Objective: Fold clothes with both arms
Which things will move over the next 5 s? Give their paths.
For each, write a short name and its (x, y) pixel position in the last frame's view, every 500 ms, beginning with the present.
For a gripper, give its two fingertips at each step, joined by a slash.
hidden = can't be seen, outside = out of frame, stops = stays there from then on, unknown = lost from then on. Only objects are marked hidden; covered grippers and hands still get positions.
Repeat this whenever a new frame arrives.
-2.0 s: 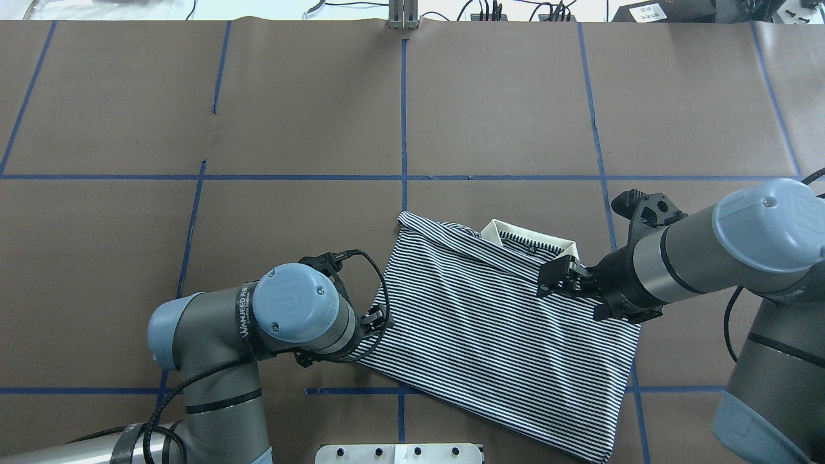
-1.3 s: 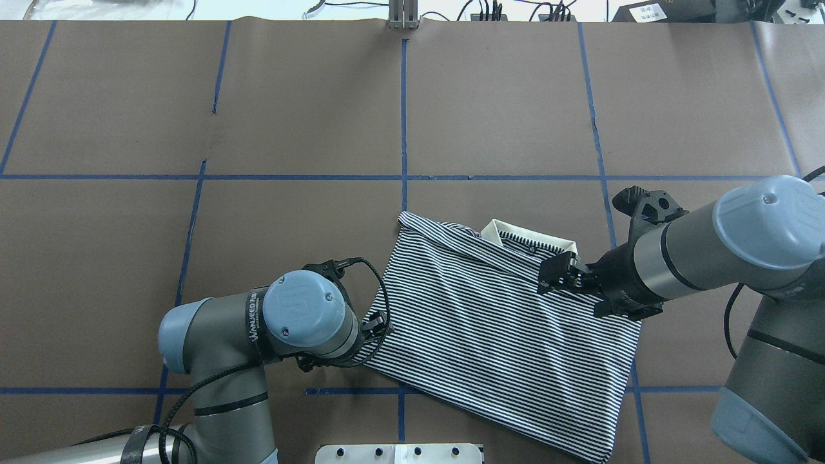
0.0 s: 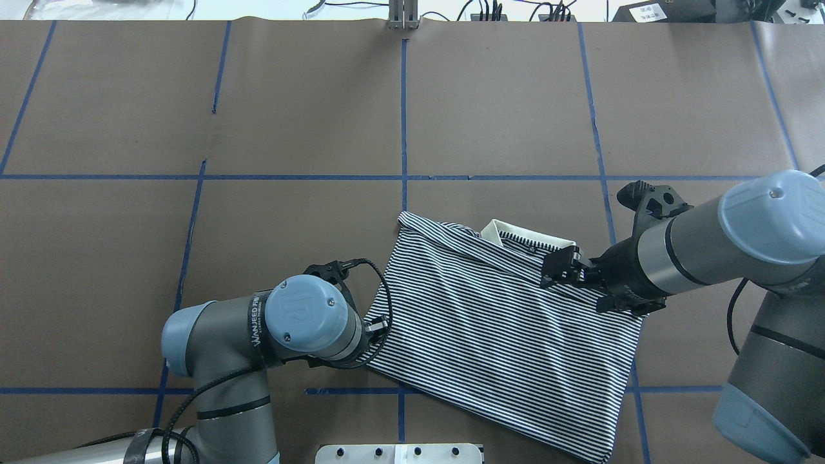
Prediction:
black and white striped shirt: (503, 330) (501, 328) (492, 319) (458, 301) (430, 281) (414, 259) (404, 245) (398, 237) (391, 228) stops
robot's left gripper: (352, 351)/(367, 344) (360, 343)/(361, 343) (344, 301)/(345, 301) (322, 251)/(323, 250) (304, 191)/(305, 190) (314, 146)/(315, 146) (326, 112)/(327, 112) (308, 96)/(325, 94) (287, 90)/(330, 85) (263, 121)/(309, 115) (251, 144)/(298, 139)
robot's right gripper: (544, 283)/(595, 305) (544, 282)/(595, 304) (548, 275)/(598, 298) (551, 270)/(601, 293) (552, 268)/(602, 292) (552, 264)/(602, 287) (552, 262)/(601, 285) (552, 259)/(601, 282) (531, 247)/(579, 269) (485, 255)/(535, 272) (434, 275)/(484, 282)

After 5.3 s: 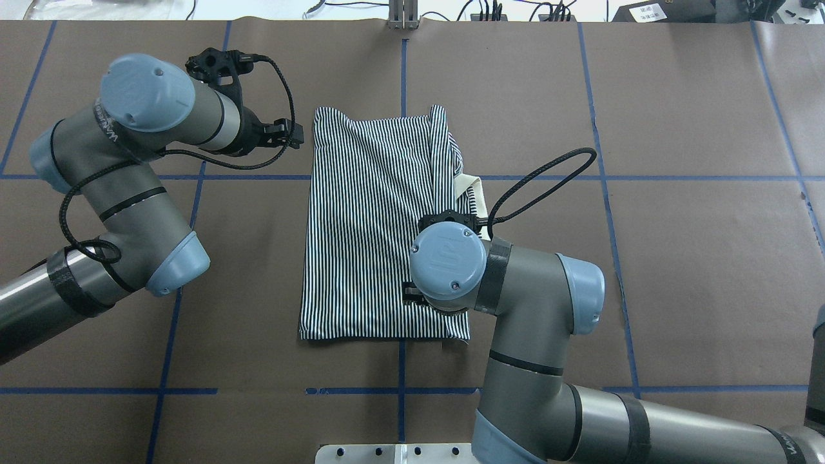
robot's left gripper: (249, 149)/(296, 144) (250, 154)/(297, 148) (251, 155)/(298, 150) (252, 157)/(299, 152) (254, 157)/(301, 152) (259, 157)/(305, 152) (259, 157)/(306, 152) (257, 158)/(304, 153) (246, 160)/(294, 155) (239, 163)/(287, 159) (241, 165)/(288, 161)
robot's right gripper: (427, 300)/(478, 300) (438, 316)/(487, 308) (442, 319)/(490, 308) (450, 317)/(497, 306) (462, 308)/(510, 297) (495, 305)/(543, 293) (491, 297)/(540, 284) (448, 264)/(495, 248) (449, 263)/(494, 247) (462, 268)/(507, 252) (502, 260)/(548, 244)

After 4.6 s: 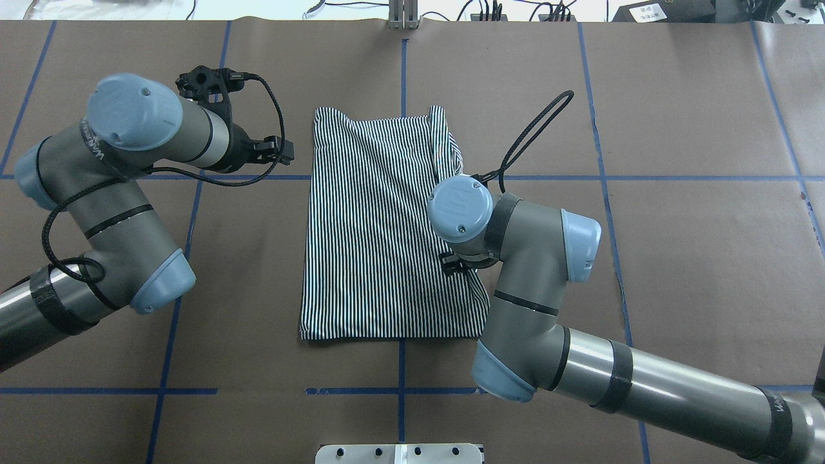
robot's left gripper: (239, 164)/(287, 159) (242, 165)/(289, 161) (241, 164)/(289, 159) (235, 164)/(283, 159) (232, 164)/(280, 160) (232, 164)/(280, 159) (233, 164)/(280, 159) (244, 198)/(291, 184) (286, 302)/(330, 276) (298, 350)/(339, 319) (305, 351)/(337, 326)
robot's right gripper: (468, 268)/(512, 252) (513, 257)/(559, 241) (492, 225)/(538, 209) (435, 185)/(478, 170) (431, 175)/(473, 159) (453, 168)/(494, 152) (504, 133)/(546, 116) (499, 134)/(543, 122) (513, 152)/(560, 144) (511, 157)/(559, 150) (512, 158)/(561, 151)

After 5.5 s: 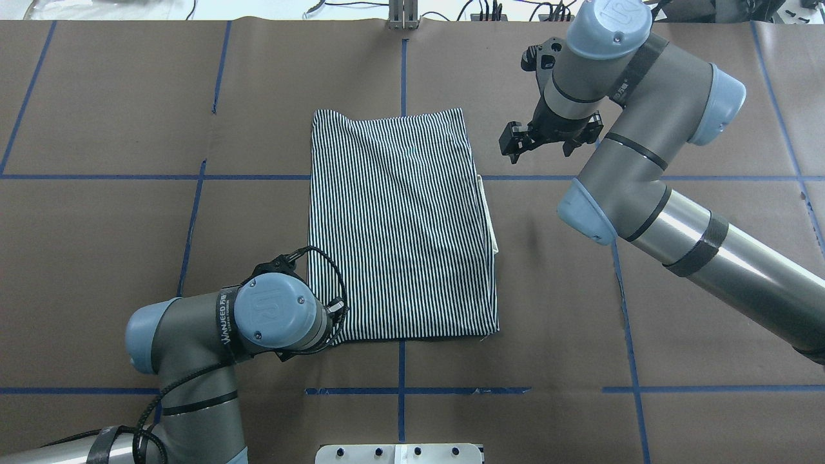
robot's right gripper: (514, 159)/(562, 153) (513, 160)/(561, 154) (479, 194)/(530, 200) (444, 269)/(492, 292) (435, 295)/(475, 328) (433, 300)/(471, 332) (426, 299)/(463, 332) (431, 300)/(468, 333) (435, 302)/(470, 333) (436, 308)/(466, 335) (438, 311)/(457, 329)

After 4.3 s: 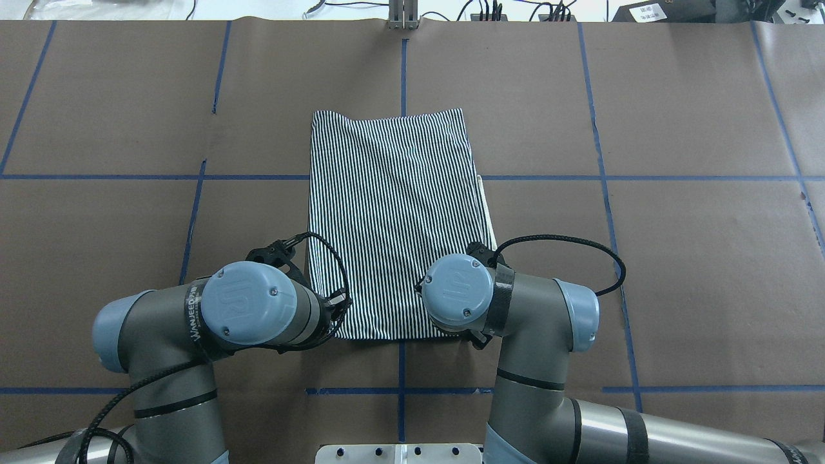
black and white striped shirt: (400, 229) (400, 231) (400, 233) (400, 236) (402, 251) (398, 269) (394, 270) (393, 250) (394, 242) (395, 225) (396, 209)
robot's left gripper: (327, 324)/(328, 323) (327, 324)/(328, 323) (327, 324)/(328, 323) (328, 323)/(329, 323) (328, 346)/(329, 346) (323, 388)/(324, 388) (320, 357)/(321, 356) (317, 320)/(318, 319) (317, 291)/(318, 290) (306, 200)/(310, 197) (263, 154)/(291, 141)
robot's right gripper: (436, 307)/(466, 334) (435, 308)/(462, 332) (443, 316)/(449, 322) (442, 316)/(446, 319) (445, 325)/(449, 329) (435, 354)/(439, 358) (432, 338)/(437, 342) (431, 293)/(435, 297) (424, 262)/(428, 266) (416, 187)/(419, 191) (427, 134)/(451, 153)

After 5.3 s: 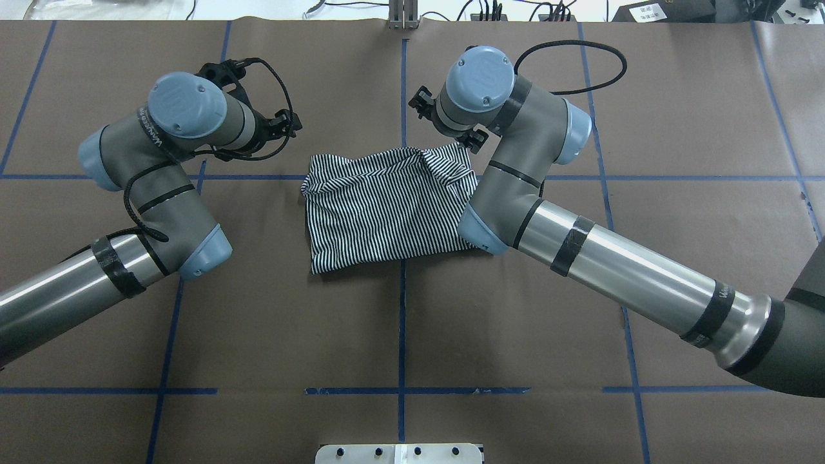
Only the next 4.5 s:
robot's left gripper: (249, 150)/(290, 133) (215, 125)/(258, 110) (195, 113)/(240, 98) (193, 111)/(238, 96) (195, 112)/(240, 96) (178, 102)/(226, 87) (72, 75)/(127, 75) outside outside outside
robot's right gripper: (423, 116)/(459, 142) (413, 138)/(457, 147) (407, 168)/(452, 161) (419, 168)/(461, 155) (456, 134)/(496, 115) (490, 104)/(533, 86) (614, 80)/(661, 65) (808, 112)/outside outside outside

